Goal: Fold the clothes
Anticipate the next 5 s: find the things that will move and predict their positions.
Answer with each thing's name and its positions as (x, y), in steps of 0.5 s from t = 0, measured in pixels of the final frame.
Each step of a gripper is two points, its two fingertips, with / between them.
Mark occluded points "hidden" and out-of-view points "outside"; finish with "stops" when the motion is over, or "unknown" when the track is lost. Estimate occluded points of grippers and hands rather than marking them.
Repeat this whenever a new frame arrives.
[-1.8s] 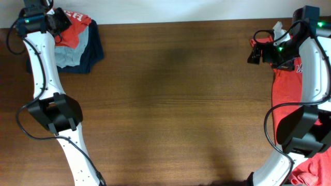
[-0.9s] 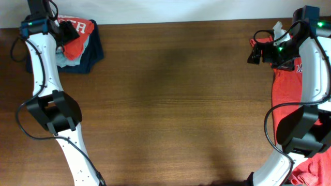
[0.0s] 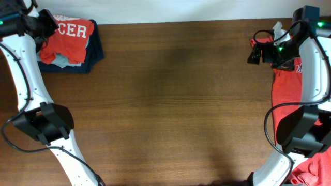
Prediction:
robot's left gripper: (54, 29)/(54, 29) (53, 52)/(53, 52) (53, 51)/(53, 51) (50, 18)/(50, 18) (69, 26)/(69, 26) (75, 34)/(75, 34) (65, 13)/(65, 13) (66, 35)/(82, 24) (59, 42)/(83, 27) stops

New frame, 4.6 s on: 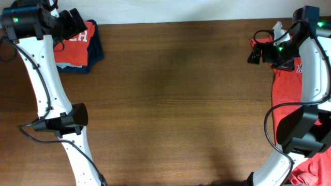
robot's right gripper: (248, 61)/(271, 66) (250, 57)/(274, 62) (244, 69)/(279, 58) (265, 155)/(306, 130) (247, 143)/(283, 127) (229, 119)/(261, 106) (223, 113)/(253, 103) (225, 113)/(253, 107) (225, 116)/(252, 110) stops

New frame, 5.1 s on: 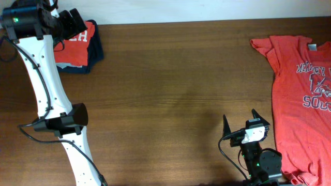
robot's left gripper: (59, 42)/(83, 27) (59, 42)/(83, 27) (56, 40)/(81, 25) (16, 42)/(50, 22) (47, 90)/(77, 73) (74, 107)/(96, 94) (85, 128)/(106, 116) (88, 135)/(109, 124) (80, 128)/(101, 118) (78, 125)/(104, 118) (79, 120)/(108, 118)

